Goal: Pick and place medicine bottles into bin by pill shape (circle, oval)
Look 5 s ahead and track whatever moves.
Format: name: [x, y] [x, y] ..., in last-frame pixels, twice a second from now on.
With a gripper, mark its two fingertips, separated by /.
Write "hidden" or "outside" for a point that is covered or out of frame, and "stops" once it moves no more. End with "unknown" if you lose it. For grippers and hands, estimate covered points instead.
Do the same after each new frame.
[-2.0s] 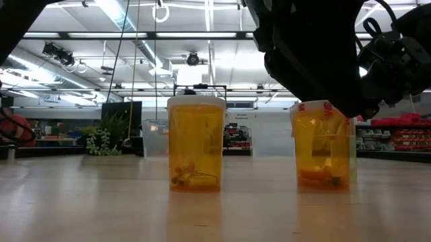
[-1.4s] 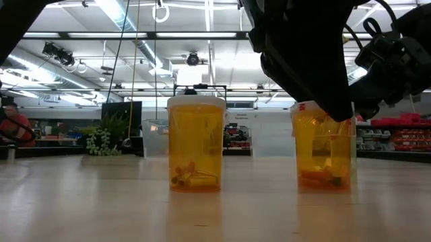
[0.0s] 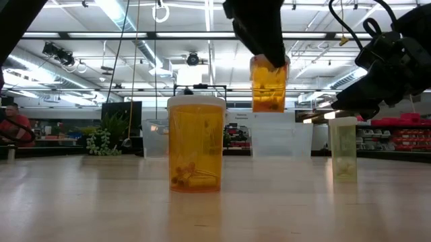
large amber pill bottle: [269, 83] [242, 85] [214, 86] [199, 71] [198, 72] [201, 75] [212, 83] [193, 95] [174, 109] [166, 121] [165, 127]
robot's left gripper: [273, 73]/[278, 68] [249, 68]/[253, 68] [224, 81]/[226, 84] [204, 63]/[207, 66] [201, 64]/[205, 68] [201, 69]/[206, 71] [216, 71]/[222, 73] [196, 92]/[199, 95] [176, 104]/[182, 106] [169, 117]/[178, 119] [166, 122]/[178, 122]

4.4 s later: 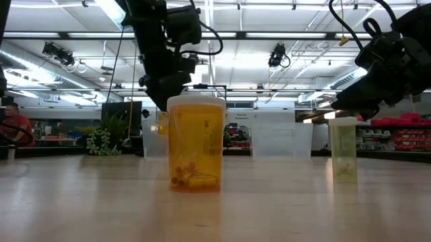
large amber pill bottle: [166, 120] [165, 126] [164, 139] stops
robot's left gripper: [169, 116]/[177, 119] [166, 120]/[179, 121] [163, 133]/[176, 135] [163, 133]/[176, 136] [184, 111]/[197, 111] [202, 96]/[212, 92] [211, 84]/[219, 74] [218, 72]/[227, 55] [209, 79]/[222, 54] [75, 67]/[76, 40] outside

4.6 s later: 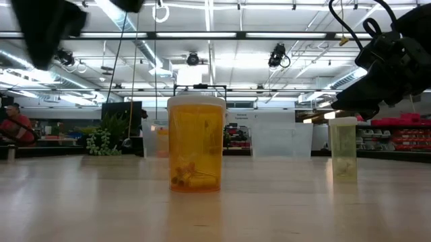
small amber pill bottle: hidden hidden hidden hidden hidden hidden hidden hidden [0, 142] [73, 148] [149, 143]
robot's left gripper: [38, 69]/[33, 47] outside outside outside outside outside outside outside outside [70, 155]/[71, 156] [146, 151]/[151, 150]

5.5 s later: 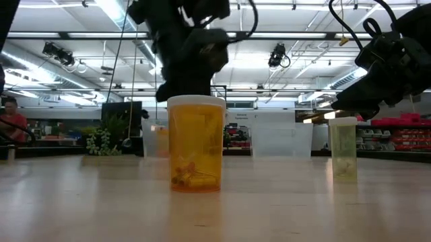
small amber pill bottle: hidden hidden [269, 122] [272, 117] [284, 90] [285, 77] [284, 86] [284, 104] [277, 121] [275, 125] [270, 138]
robot's left gripper: [205, 126]/[212, 121] [261, 112]/[268, 107] [269, 126]/[275, 124] [269, 125]/[275, 122] [290, 84]/[295, 79] [286, 75]/[290, 73] [289, 85]/[294, 84] [284, 110]/[289, 109] [275, 126]/[280, 124] [276, 127]/[281, 126] [268, 139]/[274, 139]

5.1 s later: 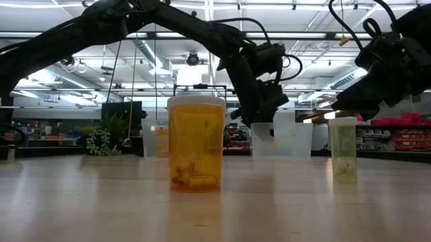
robot's left gripper: [267, 141]/[273, 141] [267, 142]/[271, 143] [263, 143]/[267, 145] [265, 142]/[270, 144] [268, 115]/[275, 115] [255, 97]/[256, 94] [199, 85]/[193, 74] [169, 58]/[155, 46] [112, 79]/[83, 75] [81, 126]/[55, 130] [95, 98]/[82, 95]

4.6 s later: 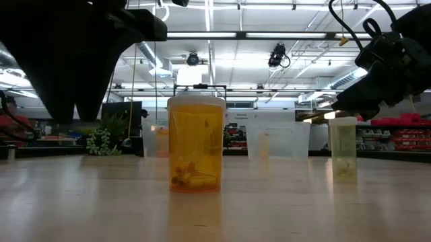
pale yellow pill bottle: hidden hidden hidden hidden hidden [1, 133] [47, 124] [123, 108] [185, 106] [243, 107] [275, 109]
robot's left gripper: [84, 121]/[62, 124] [92, 98]/[75, 93] [60, 100]/outside [14, 130]/outside outside outside [50, 117]/[26, 114] [125, 115]/[117, 112] [177, 123]/[173, 122] [243, 116]/[243, 114] [306, 83]/[311, 81]

